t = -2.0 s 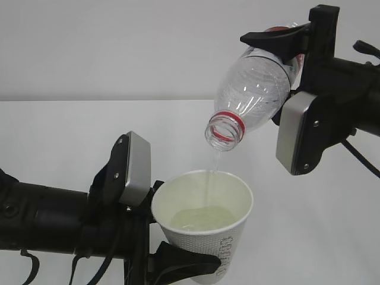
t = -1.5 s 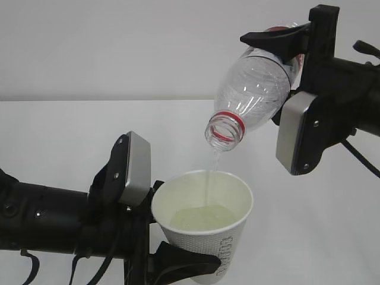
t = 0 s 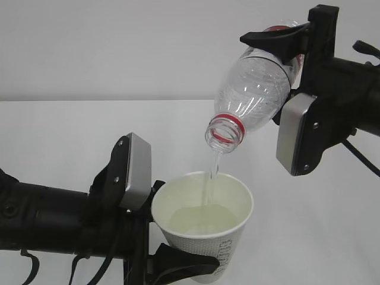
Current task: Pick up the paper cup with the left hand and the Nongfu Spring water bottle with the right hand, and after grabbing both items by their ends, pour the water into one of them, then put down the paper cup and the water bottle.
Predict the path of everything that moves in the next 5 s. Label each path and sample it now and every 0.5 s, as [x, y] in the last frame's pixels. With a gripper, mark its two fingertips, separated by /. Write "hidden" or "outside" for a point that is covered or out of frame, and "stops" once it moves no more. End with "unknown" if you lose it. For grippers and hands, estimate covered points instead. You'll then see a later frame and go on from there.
white paper cup: [203, 225] [203, 225] [203, 225] [203, 224] [203, 224] [203, 224] [203, 224] [203, 224] [203, 222] [203, 219] [202, 217]
clear plastic water bottle: [259, 83] [259, 83] [259, 83] [259, 83] [259, 82] [259, 81] [259, 81] [259, 80] [259, 80] [259, 77] [261, 73]
robot's left gripper: [204, 218]/[212, 257] [202, 218]/[210, 258] [203, 217]/[211, 257] [204, 216]/[212, 256] [204, 216]/[212, 256] [204, 216]/[212, 256] [204, 216]/[212, 256] [204, 216]/[212, 256] [204, 216]/[212, 255] [203, 212]/[212, 250] [203, 211]/[213, 249]

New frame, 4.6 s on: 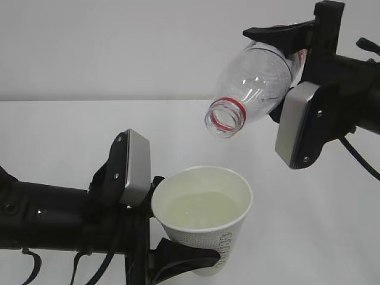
clear plastic water bottle: [259, 77] [261, 73] [262, 67] [264, 57] [268, 48] [272, 43] [275, 42] [278, 42] [290, 46] [302, 49] [307, 53]
robot's right gripper: [245, 79]/[250, 37] [243, 80]/[252, 37] [241, 81]/[253, 36] [239, 80]/[256, 37] [237, 79]/[258, 39] [235, 77]/[259, 42] [234, 75]/[260, 44] [237, 75]/[262, 48] [252, 73]/[280, 53] [267, 72]/[297, 57] [272, 79]/[303, 66]

